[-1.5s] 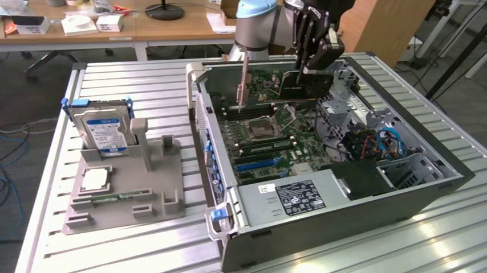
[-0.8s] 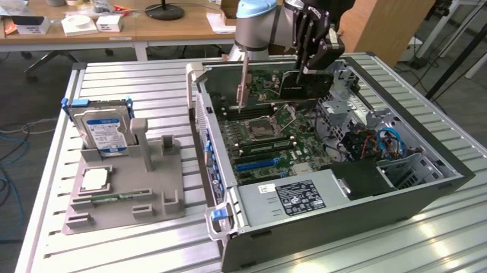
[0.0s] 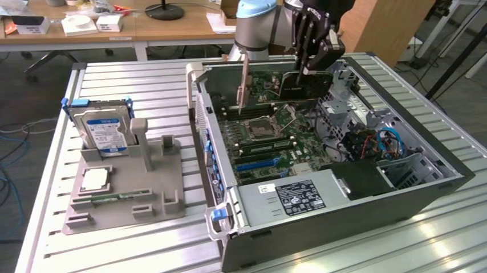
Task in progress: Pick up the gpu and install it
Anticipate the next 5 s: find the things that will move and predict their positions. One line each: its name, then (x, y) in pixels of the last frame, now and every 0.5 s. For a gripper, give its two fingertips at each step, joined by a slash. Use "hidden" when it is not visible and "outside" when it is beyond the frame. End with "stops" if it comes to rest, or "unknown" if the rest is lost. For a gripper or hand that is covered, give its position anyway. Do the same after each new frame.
green and black graphics card: (285, 86) (284, 88) (283, 90) (283, 92) (282, 95) (281, 99) (280, 104) (279, 108) (278, 110) (278, 112) (277, 115)
gripper: (297, 80)/(300, 86) (295, 83)/(299, 89) (295, 85)/(298, 91) (294, 86)/(298, 92) (293, 89)/(297, 95) (292, 92)/(296, 98) (290, 99)/(293, 105) (289, 101)/(293, 107) (289, 103)/(292, 109) (288, 106)/(291, 112) (287, 108)/(290, 114)

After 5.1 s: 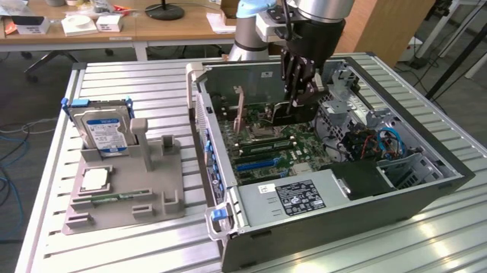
green and black graphics card: (277, 115) (276, 117) (276, 119) (275, 120) (275, 122) (275, 123) (275, 124) (274, 125) stops
gripper: (287, 108)/(290, 114) (286, 110)/(290, 116) (286, 111)/(289, 117) (286, 113)/(289, 119) (285, 114)/(289, 120) (285, 115)/(288, 121) (285, 116)/(288, 122) (284, 118)/(287, 124) stops

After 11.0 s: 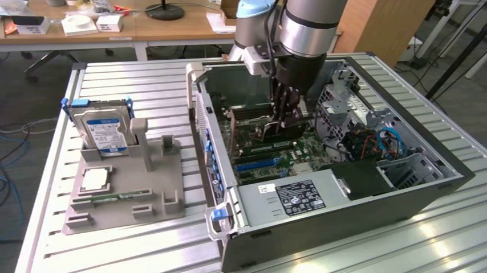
gripper: (276, 127)/(280, 133) (276, 128)/(279, 134) (276, 130)/(279, 136) (275, 131)/(278, 137) (275, 132)/(278, 138) (275, 133)/(278, 138) (275, 133)/(278, 139) stops

